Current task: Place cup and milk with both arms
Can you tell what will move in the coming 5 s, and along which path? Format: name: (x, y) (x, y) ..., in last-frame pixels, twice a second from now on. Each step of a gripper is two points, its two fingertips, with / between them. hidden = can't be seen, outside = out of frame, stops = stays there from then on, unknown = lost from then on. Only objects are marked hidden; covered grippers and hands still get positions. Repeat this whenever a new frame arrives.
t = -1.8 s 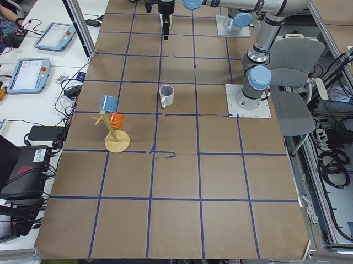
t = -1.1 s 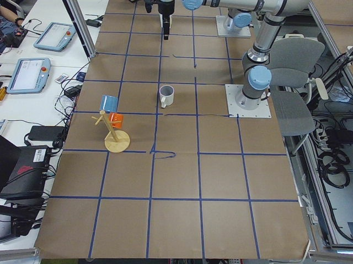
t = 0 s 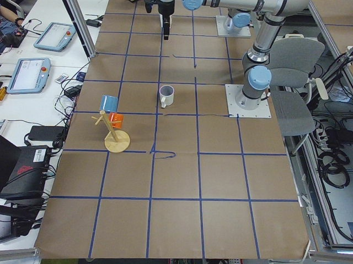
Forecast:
white mug: (167, 96) (167, 96) (167, 96) (167, 96) (167, 96) (167, 96) (167, 96) (167, 96) (163, 91) (166, 81) (176, 66)
robot's left gripper: (166, 40)/(166, 30) (166, 40)/(166, 30) (166, 40)/(166, 30) (166, 41)/(166, 30) (165, 50)/(166, 39) (163, 75)/(167, 64) (165, 90)/(170, 80) (167, 92)/(169, 88) (164, 86)/(165, 86) (164, 73)/(164, 73) (174, 57)/(174, 56)
robot's right gripper: outside outside outside outside outside outside (167, 7)/(168, 0) (168, 9)/(169, 3) (168, 9)/(168, 6) (167, 6)/(167, 4) (167, 6)/(167, 5)

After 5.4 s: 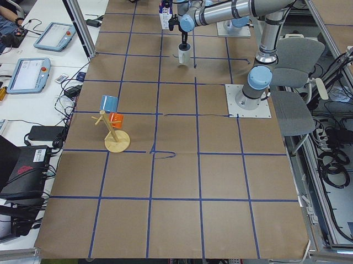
white mug: (184, 54) (174, 48) (167, 49) (159, 52) (155, 53) stops
blue and white milk carton: (166, 15) (167, 16) (167, 17) (168, 19) (168, 20) (167, 23) (166, 26) (163, 30) (159, 33) (155, 37) (154, 37)
robot's left gripper: (185, 48)/(185, 48) (175, 41)/(175, 41) (161, 43)/(161, 43) (155, 49)/(155, 49) (156, 48)/(156, 47) (152, 48)/(152, 44) (139, 47)/(139, 36) (155, 43)/(155, 32) (167, 45)/(167, 33) stops
robot's right gripper: (168, 9)/(168, 7) (169, 11)/(169, 9) (170, 13)/(170, 11) (170, 13)/(170, 11) (170, 13)/(170, 12) (170, 14)/(171, 12) (170, 17)/(170, 15) (166, 27)/(166, 25) (159, 30)/(159, 28) (157, 32)/(158, 29) (154, 30)/(155, 24)

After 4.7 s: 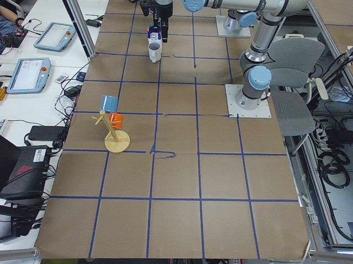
robot's right gripper: (157, 33)/(158, 29) (150, 24)/(151, 18) outside outside outside stops

